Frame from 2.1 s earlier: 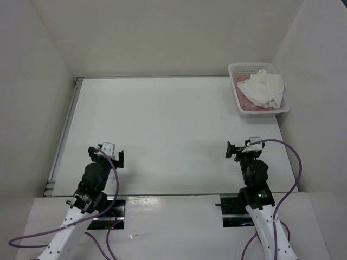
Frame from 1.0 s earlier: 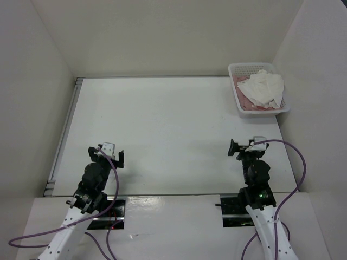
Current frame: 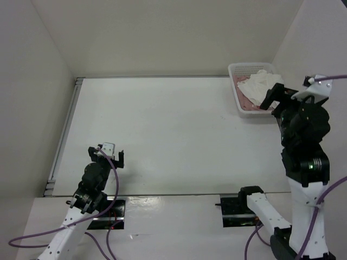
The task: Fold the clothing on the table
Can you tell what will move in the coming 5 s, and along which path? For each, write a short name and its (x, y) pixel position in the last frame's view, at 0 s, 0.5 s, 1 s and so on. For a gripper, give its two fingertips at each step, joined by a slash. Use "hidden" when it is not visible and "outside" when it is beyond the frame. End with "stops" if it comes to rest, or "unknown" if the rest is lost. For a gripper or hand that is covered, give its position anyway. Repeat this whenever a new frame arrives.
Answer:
robot's left gripper: (103, 146)/(122, 150) (103, 146)/(122, 150) (104, 147)/(123, 150) (104, 147)/(123, 150) (104, 147)/(123, 150) (100, 141)/(120, 146) (44, 100)/(75, 98) (78, 110)/(103, 110) (95, 118)/(116, 117) (98, 114)/(118, 113) (101, 116)/(120, 116)
robot's right gripper: (269, 89)/(295, 95) (249, 98)/(271, 100) (238, 109)/(256, 110) (243, 109)/(262, 110) (242, 113)/(260, 113) (241, 117)/(259, 117) (241, 118)/(261, 115) (241, 120)/(260, 118) (242, 117)/(260, 117) (239, 111)/(256, 112) (242, 96)/(259, 98)

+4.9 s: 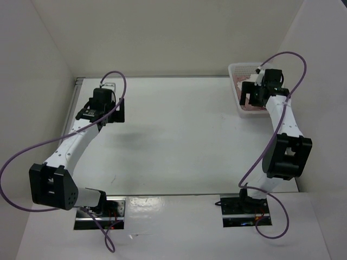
white pleated skirt: (262, 89) (262, 89) (262, 89) (262, 89) (261, 89) (246, 91) (213, 96) (197, 115) (195, 131) (194, 135) (193, 137)
robot's right gripper: (240, 103)/(257, 104) (241, 87)/(258, 88) (248, 83)/(264, 85) (252, 91)/(263, 92) (249, 96)/(249, 96) (252, 65)/(252, 65) (242, 40)/(242, 40) (212, 65)/(212, 65) (181, 89)/(181, 89) (162, 112)/(172, 102) (189, 127)/(199, 118)

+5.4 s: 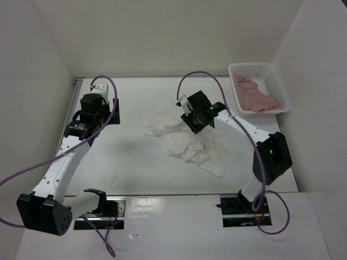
white pleated skirt: (192, 138) (192, 138) (192, 138) (192, 138) (192, 138) (192, 138) (192, 135) (190, 121) (190, 108) (185, 119) (180, 131)
robot's right gripper: (193, 130)/(197, 126) (196, 129)/(202, 124) (191, 121)/(197, 116) (190, 121)/(197, 116) (191, 126)/(197, 121) (191, 126)/(197, 121) (193, 130)/(193, 130) (198, 73)/(198, 73) (188, 81)/(188, 81) (176, 108)/(176, 108) (164, 107)/(171, 102)

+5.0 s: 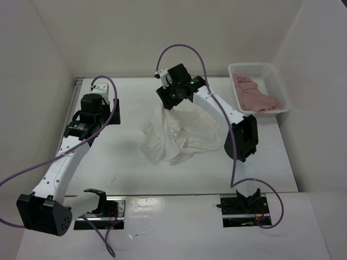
white pleated skirt: (180, 132) (178, 133) (178, 133) (178, 133) (178, 133) (178, 133) (178, 130) (179, 124) (178, 118) (175, 112) (172, 106)
robot's right gripper: (164, 107)/(171, 102) (168, 100)/(179, 93) (192, 145)/(200, 137) (184, 149)/(190, 139) (183, 148)/(188, 140) (183, 145)/(186, 139) (185, 141)/(185, 141) (181, 123)/(181, 123) (193, 72)/(193, 72) (192, 70)/(192, 70) (175, 69)/(175, 69)

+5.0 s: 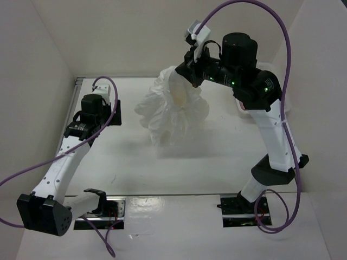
white pleated skirt: (172, 106) (177, 114) (181, 121) (186, 128) (186, 129) (186, 129) (186, 129) (185, 127) (183, 125) (178, 128) (174, 131)
robot's left gripper: (99, 115)/(119, 115) (99, 114)/(119, 115) (99, 114)/(119, 115) (108, 116)/(127, 119) (119, 117)/(137, 121) (114, 116)/(132, 120) (113, 115)/(131, 119) (113, 115)/(131, 119) (113, 115)/(131, 119) (113, 115)/(132, 119) (119, 116)/(136, 122)
robot's right gripper: (175, 69)/(175, 69) (160, 95)/(160, 95) (190, 93)/(190, 93) (197, 111)/(206, 106) (195, 116)/(206, 110) (190, 127)/(198, 121) (189, 127)/(196, 122) (191, 128)/(191, 128) (178, 106)/(178, 106) (155, 132)/(161, 122) (184, 123)/(193, 114)

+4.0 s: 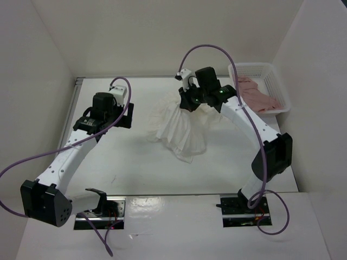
white pleated skirt: (183, 125) (179, 128) (174, 131) (169, 134) stops
robot's left gripper: (113, 115)/(131, 119) (113, 115)/(132, 119) (118, 116)/(136, 122) (136, 128)/(150, 139) (144, 130)/(156, 143) (150, 130)/(160, 139) (154, 132)/(157, 135) (151, 129)/(152, 130) stops
robot's right gripper: (180, 107)/(180, 107) (155, 131)/(161, 122) (182, 124)/(190, 114) (194, 131)/(202, 123) (199, 133)/(207, 125) (201, 133)/(209, 124) (203, 134)/(211, 125) (199, 138)/(205, 128) (193, 141)/(197, 132) (196, 139)/(199, 134) (197, 131)/(197, 131)

